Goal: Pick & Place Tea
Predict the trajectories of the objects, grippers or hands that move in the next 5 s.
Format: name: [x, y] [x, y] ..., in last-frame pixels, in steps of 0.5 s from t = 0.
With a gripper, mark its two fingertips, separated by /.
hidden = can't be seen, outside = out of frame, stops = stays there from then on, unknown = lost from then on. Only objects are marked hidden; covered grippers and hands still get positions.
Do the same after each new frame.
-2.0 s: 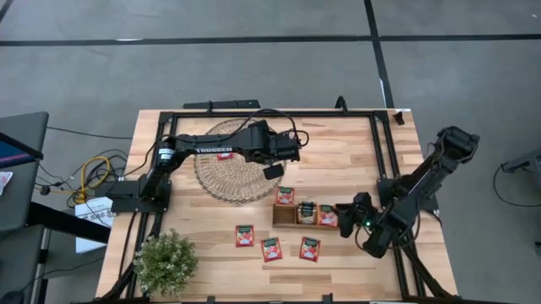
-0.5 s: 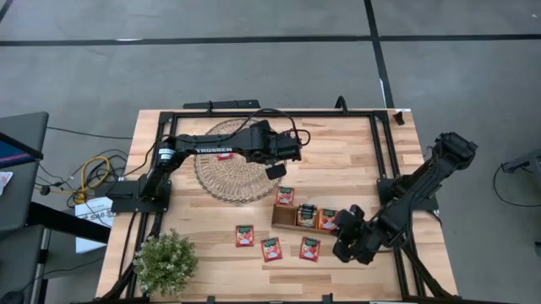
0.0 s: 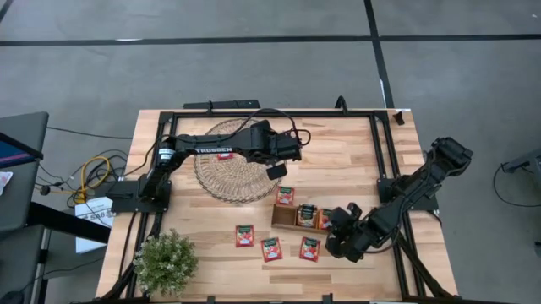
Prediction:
robot's left gripper: [272, 145]/[274, 151] [274, 145]/[276, 151] [276, 145]/[278, 150] [277, 145]/[279, 150] [278, 144]/[281, 150] [279, 144]/[282, 150] [280, 144]/[282, 150] [280, 144]/[282, 150] [280, 144]/[282, 150] [289, 155]/[290, 160] [286, 171]/[286, 176]
robot's right gripper: [327, 228]/[327, 228] [329, 224]/[329, 224] [325, 223]/[325, 223] [326, 221]/[326, 221] [326, 224]/[326, 224] [326, 223]/[326, 223] [325, 226]/[325, 226] [326, 223]/[326, 223] [332, 210]/[332, 210] [349, 189]/[349, 189] [358, 180]/[358, 180]

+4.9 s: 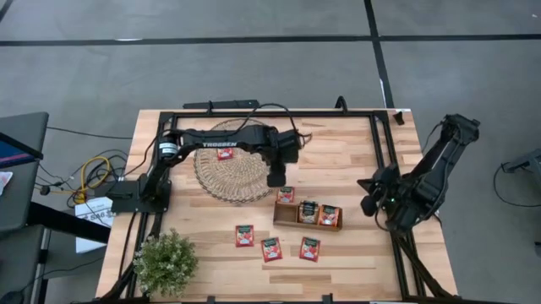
robot's left gripper: [284, 165]/[285, 170] [288, 183]/[287, 191] [289, 183]/[287, 190] [288, 186]/[286, 193] [288, 186]/[286, 192] [293, 179]/[293, 179] [301, 155]/[301, 155] [311, 162]/[311, 162] [310, 164]/[310, 164] [309, 170]/[309, 170] [307, 164]/[307, 164]
robot's right gripper: [357, 181]/[357, 181] [358, 179]/[358, 179] [358, 179]/[358, 179] [358, 179]/[358, 179] [358, 179]/[358, 179] [358, 179]/[358, 179] [354, 184]/[354, 184] [343, 178]/[343, 178] [330, 170]/[334, 165] [319, 164]/[322, 158] [314, 170]/[318, 163]

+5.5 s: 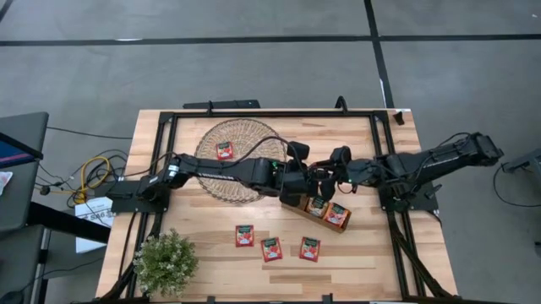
robot's left gripper: [306, 167]/[306, 167] [305, 167]/[305, 167] [302, 155]/[302, 155] [290, 145]/[290, 145] [293, 157]/[293, 158] [295, 162]/[295, 162] [298, 162]/[298, 162] [299, 162]/[299, 162] [299, 160]/[299, 160] [298, 154]/[298, 158] [267, 132]/[269, 142]

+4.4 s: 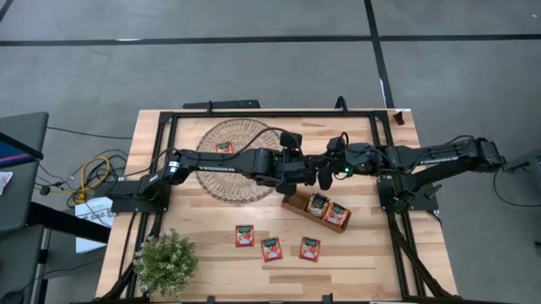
red tea bag: hidden [308, 165] [298, 182] [293, 185] [294, 192] [295, 193] [296, 194] [297, 195] [299, 197] stops
robot's left gripper: [298, 155]/[298, 157] [276, 135]/[277, 144] [262, 121]/[266, 130] [270, 139]/[273, 149] [265, 149]/[269, 158] [267, 150]/[270, 159] [268, 150]/[270, 159] [268, 150]/[270, 159] [271, 161]/[273, 171] [274, 168]/[276, 176] [281, 166]/[283, 174]
robot's right gripper: [307, 160]/[307, 160] [308, 160]/[308, 160] [302, 179]/[302, 179] [295, 185]/[295, 185] [297, 191]/[297, 191] [298, 188]/[298, 188] [297, 186]/[297, 186] [295, 187]/[300, 185] [298, 188]/[301, 186] [323, 225]/[323, 225] [339, 247]/[339, 247]

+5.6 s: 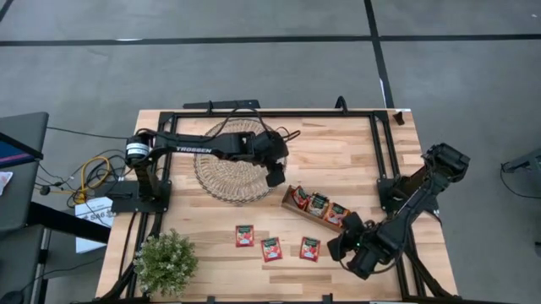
robot's left gripper: [284, 157]/[286, 165] [283, 156]/[285, 164] [283, 156]/[285, 164] [282, 156]/[285, 164] [278, 154]/[281, 163] [269, 144]/[272, 152] [253, 146]/[256, 155] stops
robot's right gripper: [338, 238]/[338, 238] [343, 231]/[343, 231] [347, 226]/[347, 226] [348, 222]/[348, 222] [338, 209]/[338, 209] [321, 184]/[323, 180] [305, 189]/[306, 182] [299, 193]/[299, 186] [296, 198]/[296, 192] [296, 193]/[296, 192] [295, 191]/[295, 191]

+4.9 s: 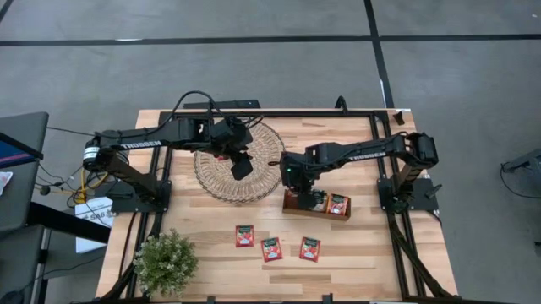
robot's right gripper: [294, 191]/[294, 190] [296, 193]/[295, 192] [296, 190]/[295, 185] [315, 226]/[313, 219] [310, 248]/[309, 242] [306, 244]/[306, 238] [305, 245]/[306, 238] [307, 241]/[307, 235] [309, 242]/[309, 238] stops

